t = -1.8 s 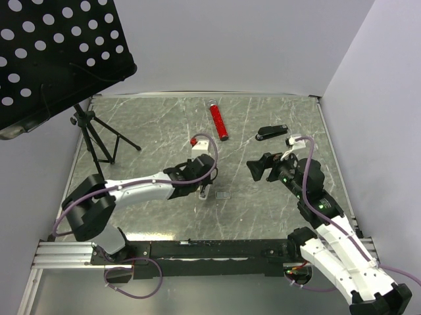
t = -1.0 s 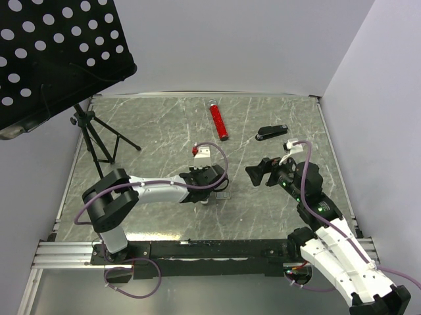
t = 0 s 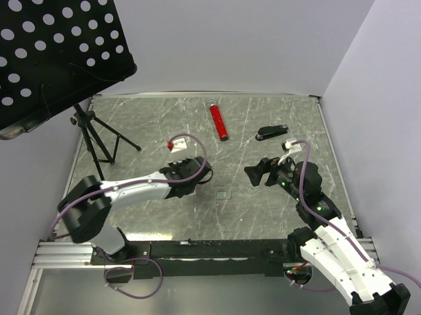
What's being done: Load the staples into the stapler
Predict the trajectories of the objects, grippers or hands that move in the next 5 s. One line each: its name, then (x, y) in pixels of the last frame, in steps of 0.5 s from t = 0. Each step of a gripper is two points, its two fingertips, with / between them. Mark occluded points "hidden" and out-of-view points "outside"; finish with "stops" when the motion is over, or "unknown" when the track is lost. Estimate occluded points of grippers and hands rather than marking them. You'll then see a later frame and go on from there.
robot's left gripper: (186, 169)/(186, 169) (194, 176)/(194, 176) (193, 179)/(198, 177) (189, 180)/(204, 174) (173, 164)/(193, 154) (141, 152)/(160, 143) (129, 138)/(152, 134) stops
robot's right gripper: (245, 168)/(263, 162) (245, 168)/(263, 163) (245, 168)/(263, 163) (244, 168)/(262, 163) (237, 172)/(255, 169) (223, 185)/(240, 183) (220, 187)/(227, 187) (223, 191)/(226, 191) (224, 192)/(226, 192) stops

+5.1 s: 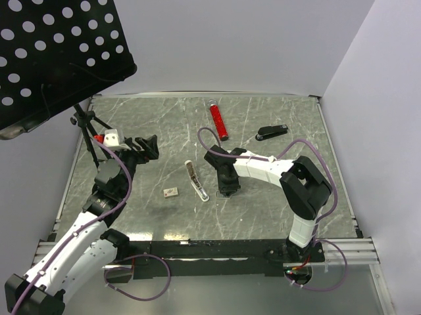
robot's right gripper: (226, 194)/(229, 194) (224, 195)/(229, 194) (220, 191)/(226, 190) (223, 193)/(227, 193) (224, 193)/(227, 193) (225, 195)/(228, 195) (225, 196)/(229, 195) (232, 192)/(233, 192) (257, 182)/(258, 182) (254, 186)/(259, 184) (250, 182)/(256, 181)

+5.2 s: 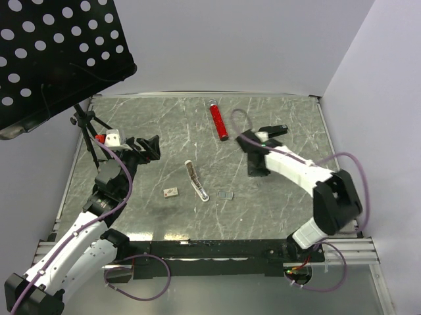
robot's right gripper: (256, 175)/(261, 175) (259, 182)/(262, 183) (258, 183)/(258, 183) (252, 180)/(252, 180) (244, 185)/(246, 185) (241, 181)/(248, 179) (242, 183)/(251, 185) (245, 182)/(250, 183) (246, 183)/(248, 184) (246, 182)/(248, 182) (213, 177)/(215, 176)

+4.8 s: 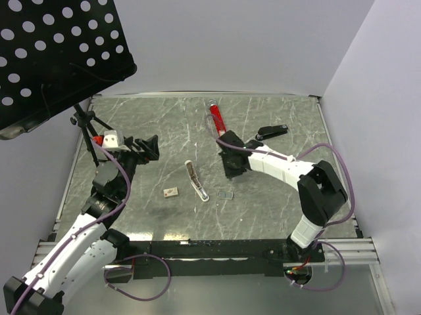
robot's right gripper: (229, 176)/(231, 176) (201, 180)/(203, 179) (197, 184)/(199, 183) (200, 186)/(201, 185) (199, 186)/(201, 185) (198, 185)/(200, 184) (199, 186)/(201, 185) (199, 186)/(201, 185) (198, 187)/(202, 185) (198, 188)/(204, 185) (196, 181)/(203, 177)

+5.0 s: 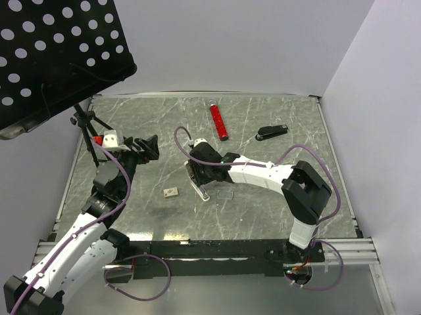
robot's left gripper: (132, 137)/(155, 135) (132, 137)/(155, 135) (132, 137)/(155, 135) (133, 137)/(156, 135) (147, 143)/(169, 143) (167, 153)/(187, 152) (172, 162)/(189, 161) (179, 168)/(192, 167) (185, 171)/(191, 171) (189, 178)/(199, 177) (190, 182)/(207, 178)
robot's right gripper: (197, 181)/(203, 178) (198, 184)/(205, 181) (200, 188)/(207, 185) (204, 190)/(210, 187) (201, 181)/(213, 173) (207, 203)/(217, 191) (205, 203)/(211, 196) (204, 200)/(209, 194) (204, 198)/(208, 194) (203, 198)/(208, 194) (201, 195)/(205, 192)

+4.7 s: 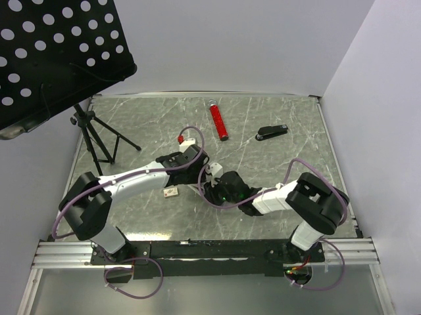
white stapler: (198, 187) (197, 187) (197, 187) (197, 186) (197, 186) (197, 186) (198, 186) (199, 186) (200, 184) (202, 181) (252, 153)
robot's left gripper: (191, 180)/(204, 179) (187, 182)/(206, 177) (161, 159)/(180, 148) (129, 152)/(151, 143) (124, 148)/(148, 142) (120, 145)/(144, 138) (122, 145)/(146, 138) (120, 144)/(144, 138) stops
robot's right gripper: (203, 197)/(207, 193) (201, 195)/(205, 191) (201, 199)/(212, 189) (196, 187)/(207, 178) (195, 190)/(204, 183) (199, 191)/(204, 187) (199, 192)/(204, 189) (199, 188)/(204, 184) (197, 191)/(207, 183) (201, 188)/(206, 185) (245, 155)/(252, 154)

